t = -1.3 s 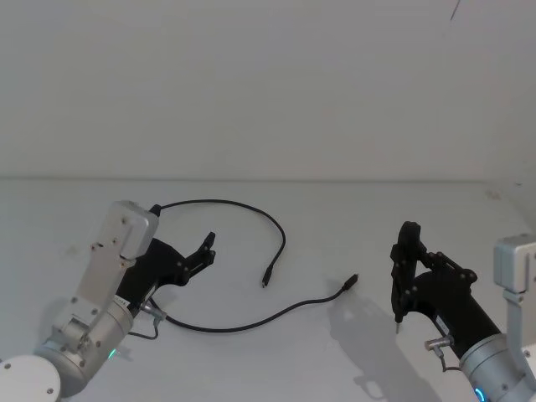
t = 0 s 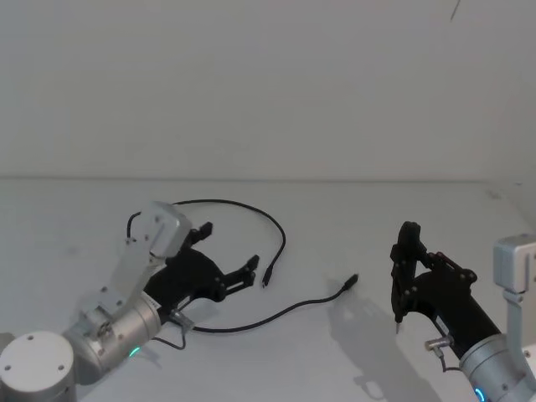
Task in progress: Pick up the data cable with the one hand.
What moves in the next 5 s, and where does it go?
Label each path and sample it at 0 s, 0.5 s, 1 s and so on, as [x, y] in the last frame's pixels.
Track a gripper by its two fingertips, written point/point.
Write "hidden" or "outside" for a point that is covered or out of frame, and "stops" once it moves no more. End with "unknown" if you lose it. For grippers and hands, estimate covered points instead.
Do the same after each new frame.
black data cable: [229, 269] [229, 269] [229, 269] [229, 269] [229, 269] [229, 269] [229, 269] [229, 269] [234, 269] [237, 264] [241, 265]
robot's left gripper: [213, 222]/[258, 256] [262, 233]/[299, 270] [303, 250]/[331, 289] [325, 269]/[346, 307] [325, 269]/[345, 307] [323, 274]/[340, 313] [322, 280]/[337, 316] [321, 295]/[328, 313] [319, 304]/[320, 307] [325, 289]/[327, 292] [332, 284]/[333, 287]

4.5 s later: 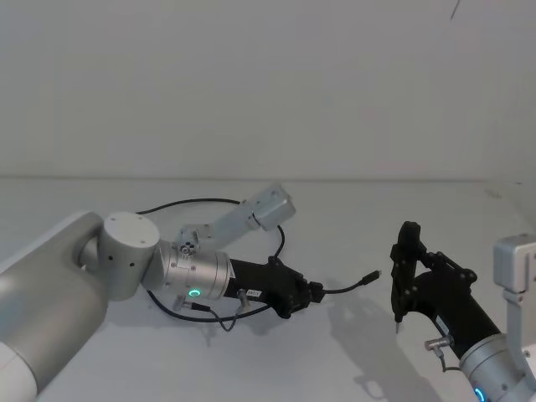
black screwdriver: [404, 273] [404, 268] [406, 249] [404, 222] [399, 220] [401, 221] [405, 216] [406, 219] [404, 220] [402, 222] [399, 224]
robot's left gripper: [325, 289]/[327, 292] [332, 284]/[333, 287] [329, 292]/[331, 295] [328, 298]/[330, 301] stops
robot's right gripper: [398, 245]/[414, 241] [398, 245]/[414, 240] [403, 218]/[420, 214] [403, 190]/[420, 186] [394, 193]/[411, 189] [397, 193]/[413, 189] [402, 189]/[418, 185] [403, 194]/[419, 189] [397, 199]/[413, 194] stops

